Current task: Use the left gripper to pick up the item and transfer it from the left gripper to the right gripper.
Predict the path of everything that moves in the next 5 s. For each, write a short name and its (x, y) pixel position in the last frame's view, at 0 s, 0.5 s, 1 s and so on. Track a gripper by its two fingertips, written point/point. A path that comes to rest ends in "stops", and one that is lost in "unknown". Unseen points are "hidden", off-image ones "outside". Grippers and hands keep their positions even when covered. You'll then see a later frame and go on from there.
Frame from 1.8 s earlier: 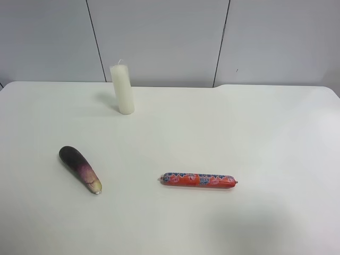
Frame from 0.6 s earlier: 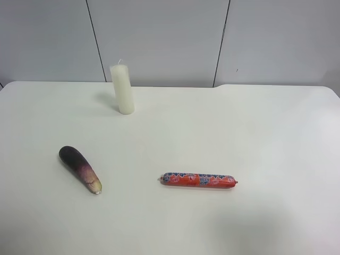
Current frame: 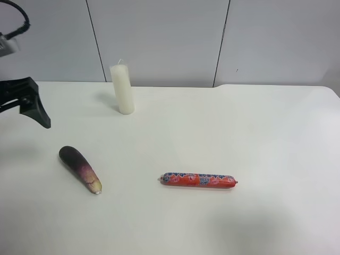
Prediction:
purple eggplant: (79, 168) (79, 168) (79, 168) (79, 168) (79, 168) (78, 170) (79, 165) (76, 139) (85, 131) (95, 123) (117, 124)
left gripper: (49, 128)/(0, 151) (93, 146)/(44, 170) (106, 164)/(61, 190) (108, 174)/(66, 202) (109, 175)/(70, 202) (98, 182)/(82, 193) (97, 179)/(82, 189) (89, 161)/(71, 167) (87, 155)/(78, 165) (86, 150)/(84, 163) (101, 150)/(102, 164)

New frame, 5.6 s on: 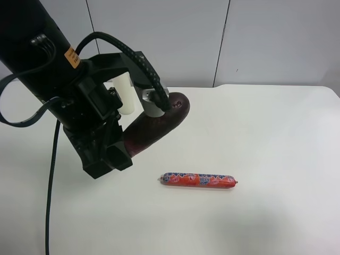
purple eggplant: (148, 129) (149, 128) (150, 128) (151, 128) (152, 127) (159, 125) (164, 120) (165, 118) stops
left gripper: (124, 151)/(127, 166) (125, 151)/(128, 166) (124, 151)/(128, 166) (124, 150)/(128, 165) (123, 150)/(129, 165) (128, 142)/(133, 157) (134, 135)/(139, 150) (138, 133)/(144, 148) (140, 132)/(146, 147) (137, 127)/(142, 147) (125, 105)/(123, 148)
right gripper: outside outside outside outside (221, 97)/(201, 143) (204, 96)/(186, 147) (195, 89)/(175, 140) (179, 97)/(161, 138) (165, 105)/(155, 124) stops

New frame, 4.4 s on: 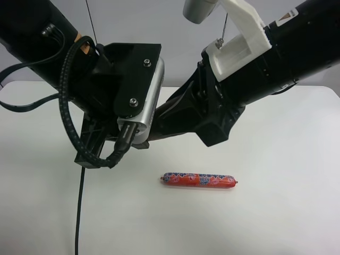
purple eggplant: (166, 118) (166, 117) (167, 115) (168, 115) (168, 115) (168, 112) (169, 109) (169, 106) (202, 99) (236, 92) (246, 92)
left gripper: (140, 132)/(146, 147) (127, 109)/(127, 148) (115, 87)/(108, 149) (54, 85)/(44, 162) outside outside outside outside outside outside outside
right gripper: (165, 105)/(155, 124) (165, 103)/(156, 123) (165, 101)/(156, 122) (166, 101)/(157, 122) (166, 101)/(157, 122) (166, 98)/(157, 119) (166, 95)/(156, 116) (166, 91)/(156, 113) (196, 87)/(187, 104) (227, 82)/(220, 95) (236, 85)/(230, 97)

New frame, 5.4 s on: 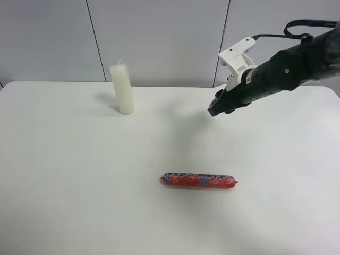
purple eggplant: (226, 101) (220, 107) (223, 122) (215, 139) (196, 143) (185, 143) (199, 142) stops
right gripper: (216, 96)/(209, 112) (210, 101)/(204, 117) (206, 110)/(204, 121) (206, 115)/(216, 130) (207, 125)/(217, 135) (206, 105)/(216, 110) (218, 91)/(234, 92) (268, 125)/(280, 133) (314, 168)/(323, 183) outside outside

